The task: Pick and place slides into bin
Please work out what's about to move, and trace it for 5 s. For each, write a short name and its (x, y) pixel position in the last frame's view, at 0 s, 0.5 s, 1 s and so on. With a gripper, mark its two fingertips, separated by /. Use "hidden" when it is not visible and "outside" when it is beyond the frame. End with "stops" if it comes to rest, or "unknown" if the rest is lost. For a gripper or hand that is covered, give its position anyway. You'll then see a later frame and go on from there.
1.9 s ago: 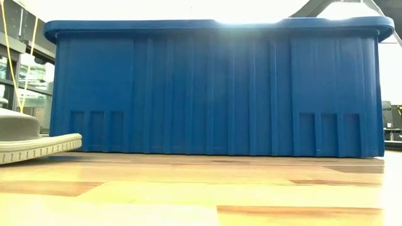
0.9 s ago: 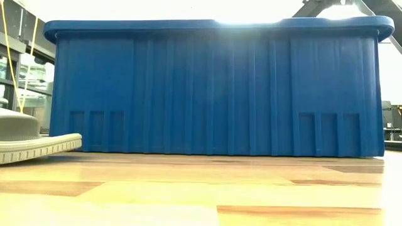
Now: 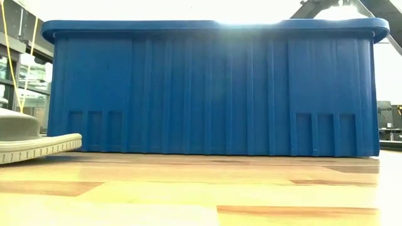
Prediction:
right gripper: (237, 74)/(263, 95) (229, 53)/(251, 75) (251, 30)/(276, 47) (288, 16)/(318, 28) (293, 7)/(322, 11) (293, 9)/(323, 12) (295, 3)/(317, 9) (292, 0)/(310, 4) outside outside outside

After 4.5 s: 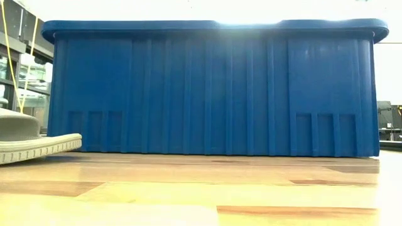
beige slide sandal: (16, 138) (18, 139) (21, 139) (27, 137) (40, 135) (45, 137) (46, 138) (45, 139) (43, 139) (45, 138) (59, 112)
left gripper: outside outside outside outside outside outside (34, 63)/(13, 107) (23, 46)/(7, 96) (9, 28)/(1, 84) (24, 73)/(8, 106) (30, 60)/(14, 80)

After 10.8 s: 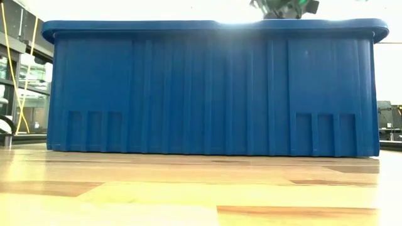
right gripper: (239, 35)/(245, 41) (236, 56)/(242, 63) (241, 70)/(247, 76) (244, 78)/(250, 85) (245, 84)/(254, 92) (242, 80)/(262, 96) (242, 78)/(264, 97) (242, 77)/(264, 96) (230, 63)/(253, 81) (210, 41)/(236, 56) (243, 26)/(265, 39)

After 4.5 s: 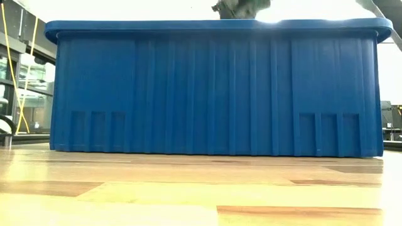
left gripper: outside outside outside outside outside (68, 9)/(62, 12) (71, 16)/(60, 20) (72, 17)/(55, 29) (76, 16)/(55, 39) (88, 12)/(63, 48) (88, 11)/(63, 48)
right gripper: (210, 41)/(236, 56) (243, 26)/(265, 39) (275, 12)/(295, 22) (302, 0)/(319, 8) (306, 0)/(320, 8) (312, 0)/(327, 13) (327, 13)/(341, 29) (334, 19)/(346, 36) (333, 14)/(346, 37) (321, 0)/(339, 38) (318, 0)/(339, 38)

